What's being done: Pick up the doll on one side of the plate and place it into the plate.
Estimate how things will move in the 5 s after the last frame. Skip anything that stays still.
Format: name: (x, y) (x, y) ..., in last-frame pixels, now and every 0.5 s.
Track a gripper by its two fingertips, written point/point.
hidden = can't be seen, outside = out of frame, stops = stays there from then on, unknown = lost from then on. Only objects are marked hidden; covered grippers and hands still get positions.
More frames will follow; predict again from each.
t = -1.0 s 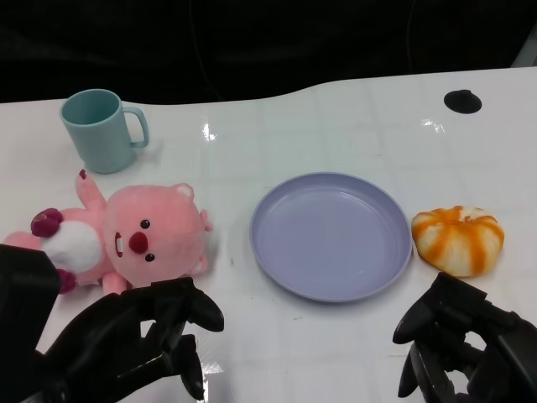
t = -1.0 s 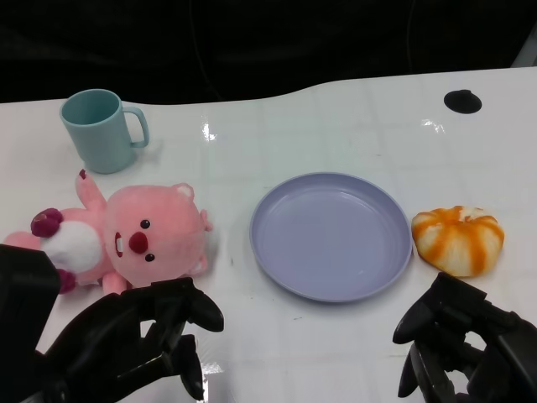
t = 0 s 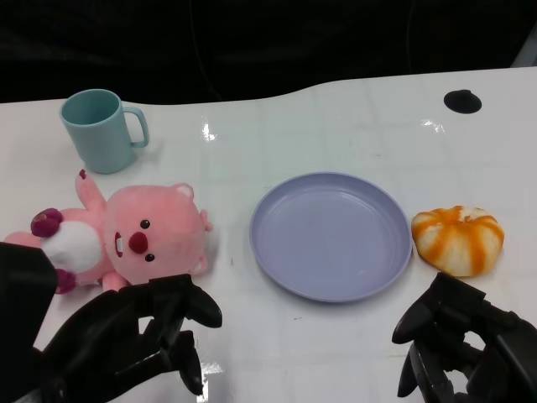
pink plush doll: (117, 240) (117, 240) (117, 240) (117, 240) (117, 240) (117, 240) (117, 232) (117, 225) (116, 225) (125, 226) (150, 206)
left gripper: (200, 393)/(219, 324) (178, 332)/(198, 263) (156, 271)/(176, 202) (125, 266)/(133, 162) (85, 269)/(102, 165) (76, 275)/(93, 194) (73, 264)/(95, 198) (71, 254)/(95, 202) (71, 252)/(92, 206) (93, 251)/(103, 204) (124, 231)/(130, 178)

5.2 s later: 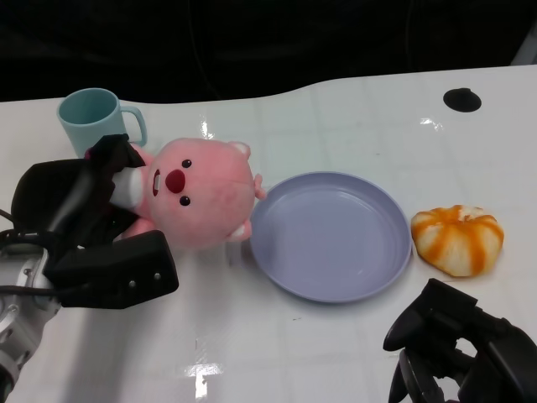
pink plush doll: (163, 193) (235, 179) (306, 181) (325, 196) (323, 214) stops
left gripper: (134, 218)/(143, 163) (206, 201)/(217, 148) (267, 198)/(285, 151) (285, 209)/(304, 165) (289, 227)/(301, 162) (274, 223)/(294, 144) (254, 216)/(268, 141) (235, 279)/(244, 211) (218, 356)/(228, 285) (210, 400)/(220, 319) (210, 401)/(217, 323)
right gripper: (391, 401)/(385, 348) (388, 401)/(383, 348) (384, 401)/(378, 349) (381, 401)/(374, 350) (381, 401)/(374, 349) (382, 401)/(376, 348) (384, 399)/(377, 346) (385, 398)/(378, 346) (386, 399)/(380, 347) (391, 401)/(385, 349) (398, 401)/(392, 351)

